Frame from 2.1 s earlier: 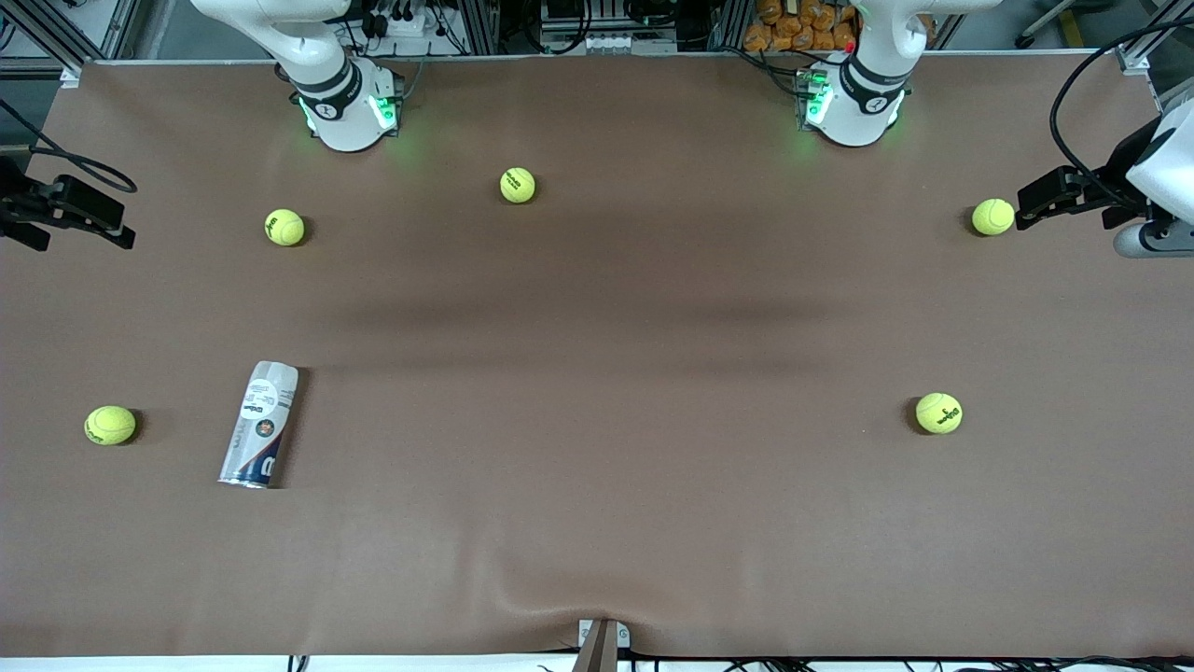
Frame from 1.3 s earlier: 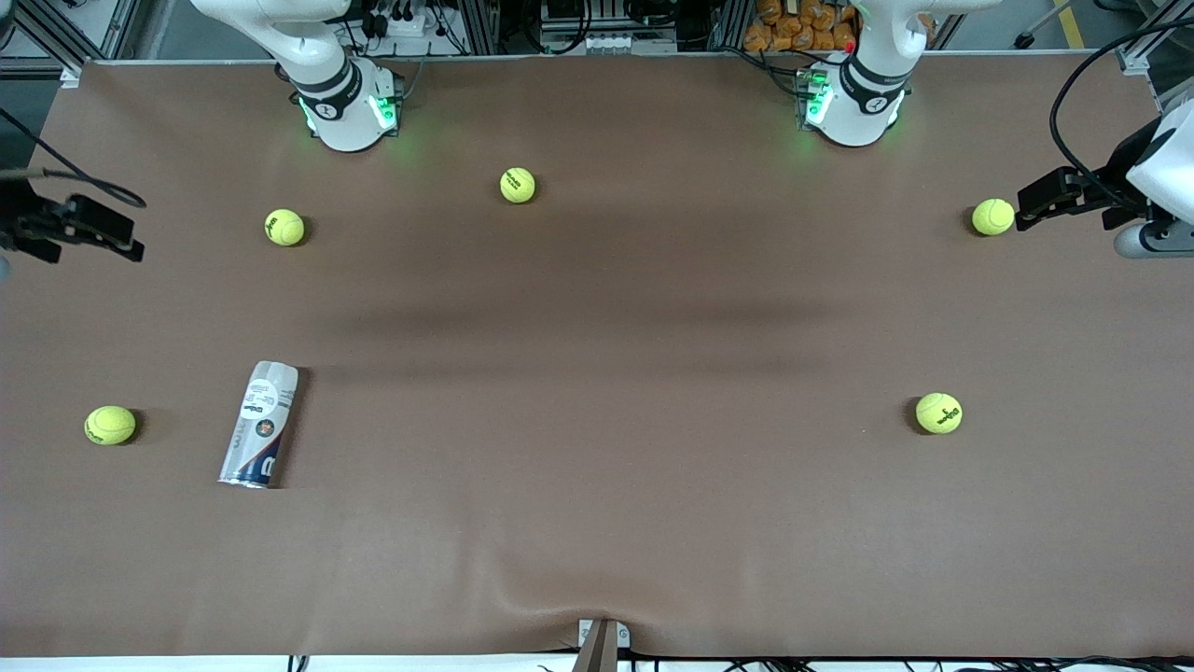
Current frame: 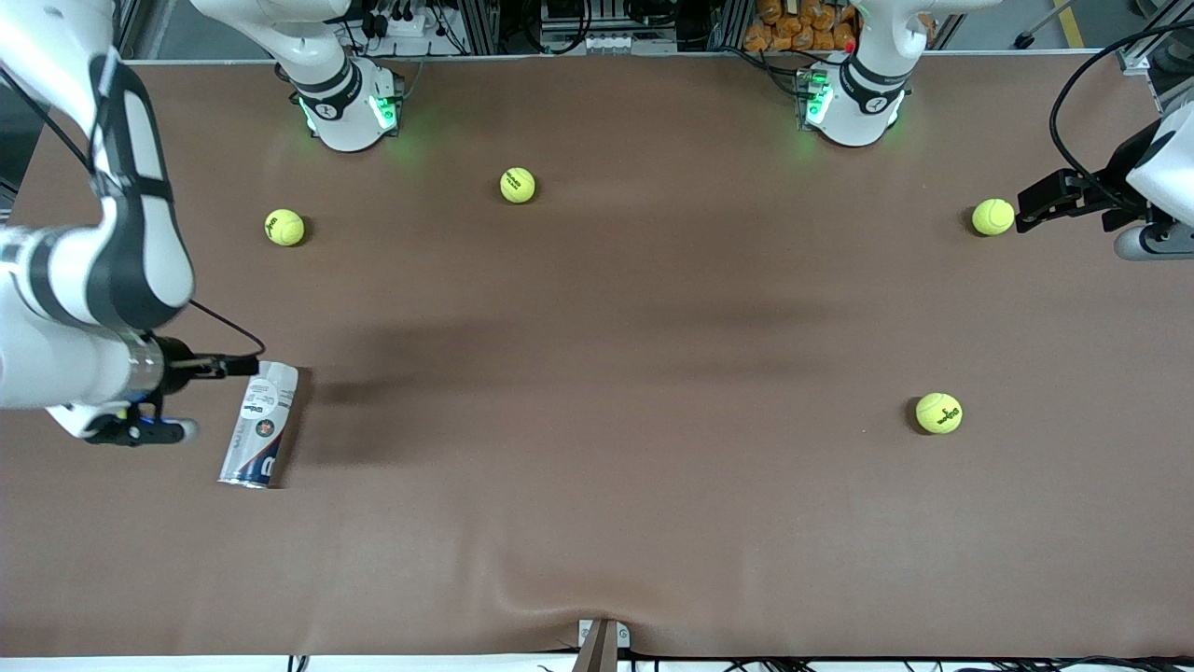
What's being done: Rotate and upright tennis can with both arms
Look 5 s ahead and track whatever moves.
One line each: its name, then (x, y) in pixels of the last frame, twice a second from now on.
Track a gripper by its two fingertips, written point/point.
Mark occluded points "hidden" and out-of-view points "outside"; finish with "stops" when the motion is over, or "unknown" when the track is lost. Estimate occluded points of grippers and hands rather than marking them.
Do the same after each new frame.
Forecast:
clear tennis ball can with white and blue label: (259, 426) (259, 426) (259, 426) (259, 426) (259, 426) (259, 426) (256, 432) (303, 437) (399, 428) (516, 396) (561, 372)
robot's right gripper: (195, 366)/(252, 366) (224, 395)/(277, 394) (215, 417)/(268, 412) (218, 421)/(269, 416) (229, 422)/(278, 417) (237, 420)/(285, 416) (244, 425)/(279, 423) (250, 451)/(290, 439) (381, 435)/(414, 400) (506, 414)/(517, 371) (568, 388)/(563, 351)

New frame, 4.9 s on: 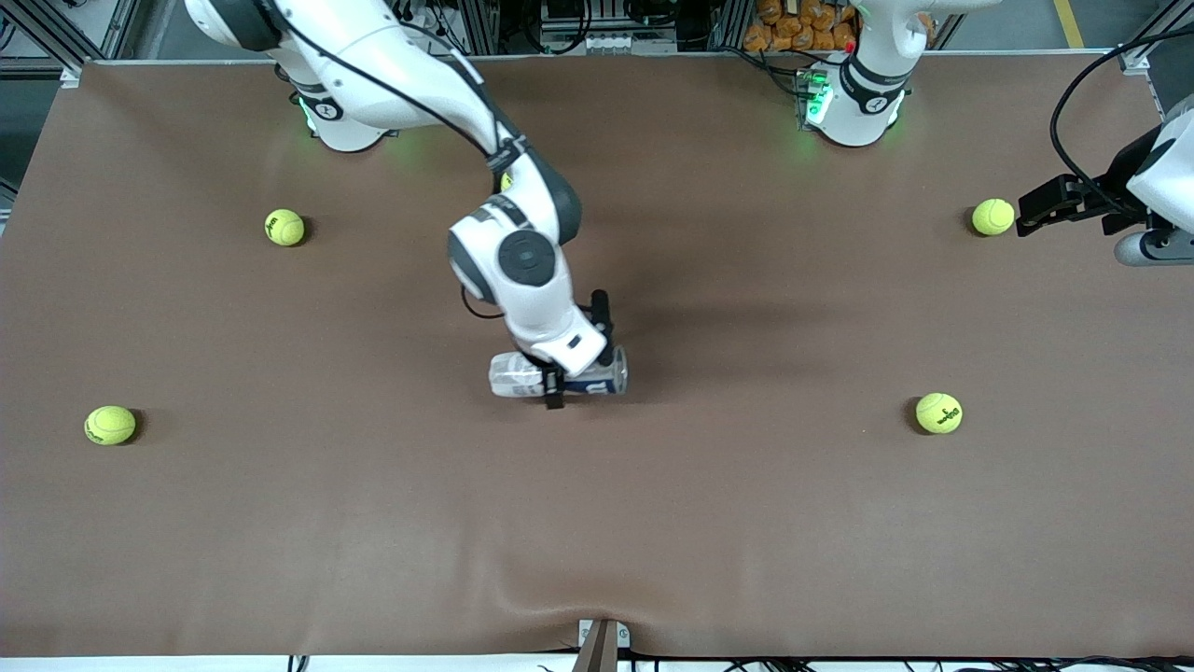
clear tennis ball can with white and blue label: (558, 373) (567, 370) (567, 375) (569, 394) (570, 430) (571, 461) (571, 465) (571, 438) (569, 416) (571, 434) (571, 442)
robot's left gripper: (1022, 230)/(1101, 228) (1021, 230)/(1101, 228) (1019, 230)/(1098, 228) (1009, 230)/(1086, 229) (958, 238)/(1020, 243) (935, 266)/(981, 270) (925, 273)/(967, 277) (906, 289)/(942, 291) (872, 304)/(902, 311) (828, 324)/(853, 334) (775, 370)/(800, 379)
robot's right gripper: (556, 397)/(554, 358) (564, 391)/(560, 355) (572, 397)/(567, 353) (575, 384)/(574, 334) (432, 407)/(471, 356) (185, 368)/(257, 332) (56, 290)/(140, 273) (43, 224)/(126, 222) (50, 211)/(128, 212) (30, 208)/(106, 211) (32, 203)/(107, 208)

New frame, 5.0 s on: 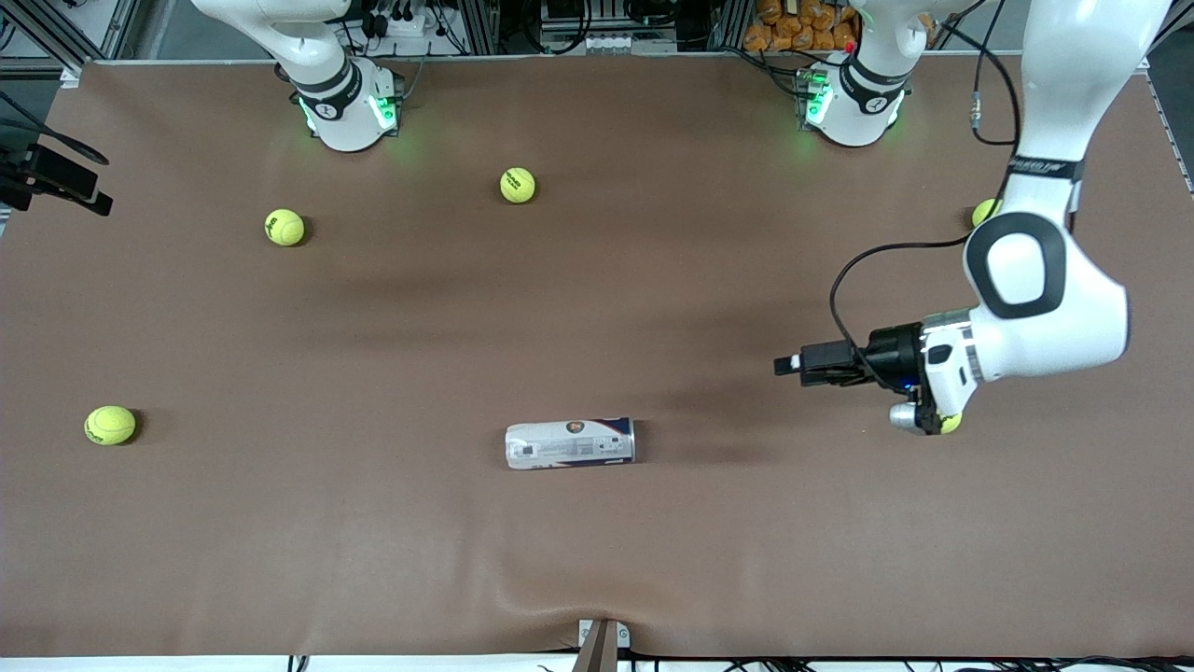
clear tennis ball can with white and blue label: (571, 442) (569, 428) (569, 430) (569, 434) (571, 439) (571, 439) (572, 438) (574, 438) (577, 437) (583, 425) (596, 392)
robot's left gripper: (775, 371)/(799, 380) (733, 397)/(752, 405) (692, 407)/(709, 414) (657, 420)/(672, 425) (636, 431)/(652, 435) (627, 432)/(643, 434) (612, 429)/(625, 431) (614, 434)/(616, 435) (618, 446)/(619, 446) (615, 427)/(616, 427) (628, 412)/(631, 412)

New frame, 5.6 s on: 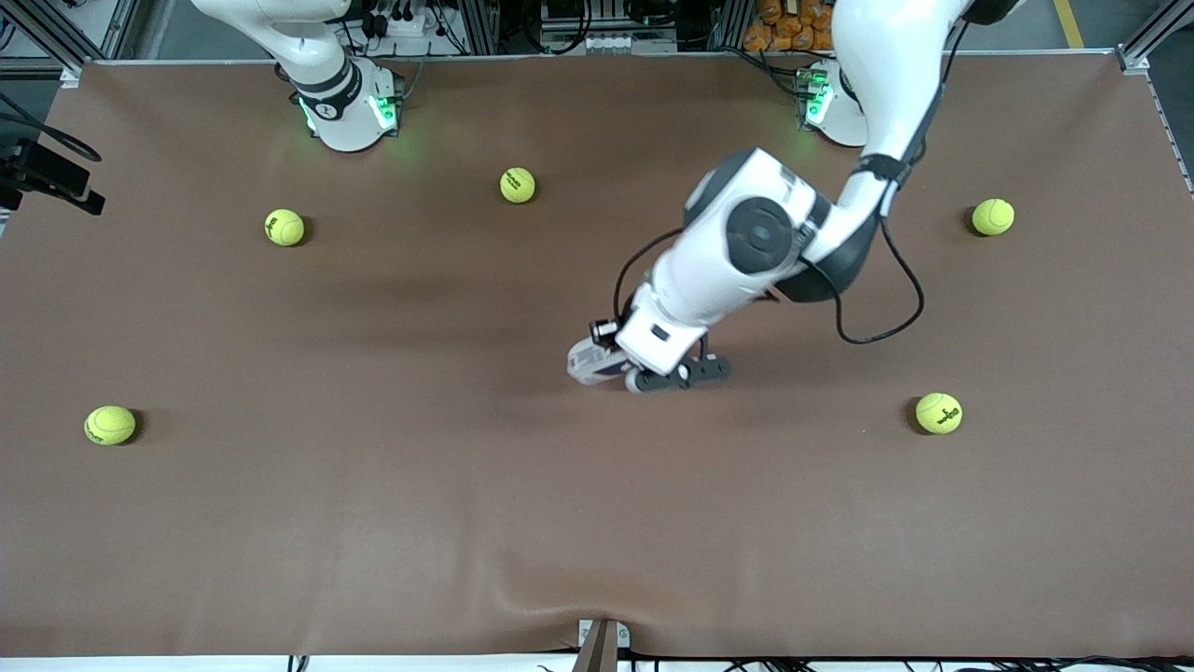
clear tennis ball can with white and blue label: (612, 351) (618, 318) (623, 308) (632, 304) stops
robot's left gripper: (610, 346)/(614, 345) (607, 307)/(610, 307) (601, 301)/(604, 300) (595, 306)/(608, 301) (569, 315)/(616, 296) (581, 315)/(635, 291) (672, 357)/(733, 334) (778, 392)/(843, 378) (917, 395)/(987, 389) (975, 282)/(1055, 277) (1008, 224)/(1090, 220)

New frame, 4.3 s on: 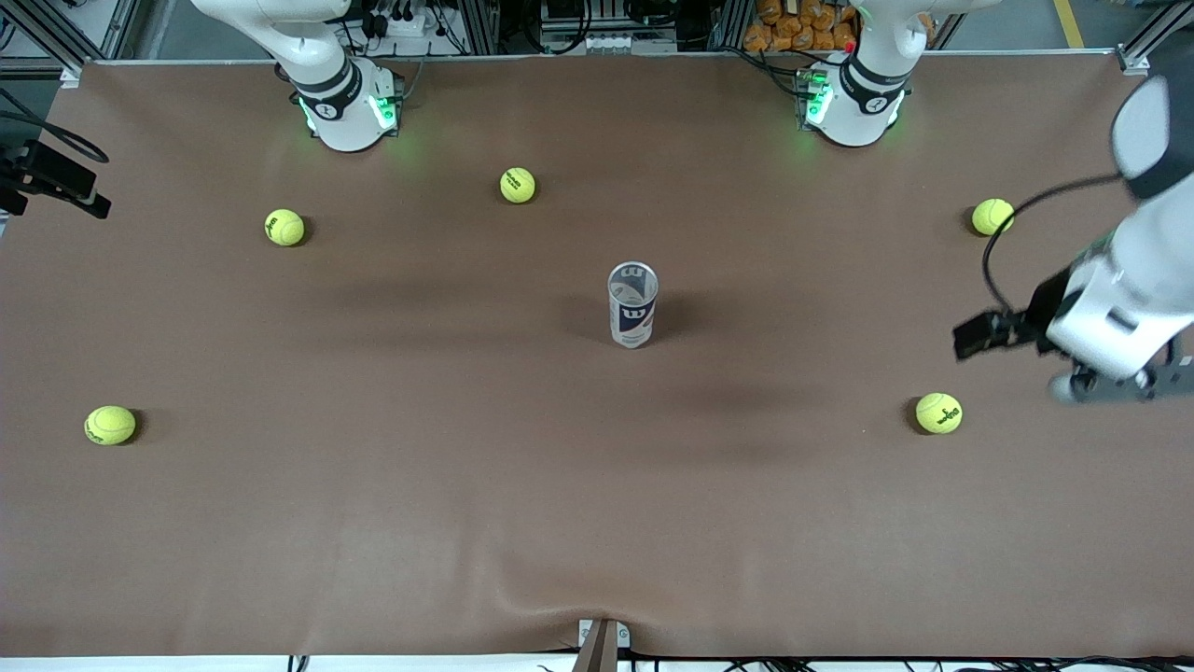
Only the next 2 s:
robot's left gripper: (959, 355)/(1033, 348) (997, 233)/(1079, 229) (1039, 244)/(1123, 243) (1071, 247)/(1155, 245) (1058, 249)/(1141, 244)

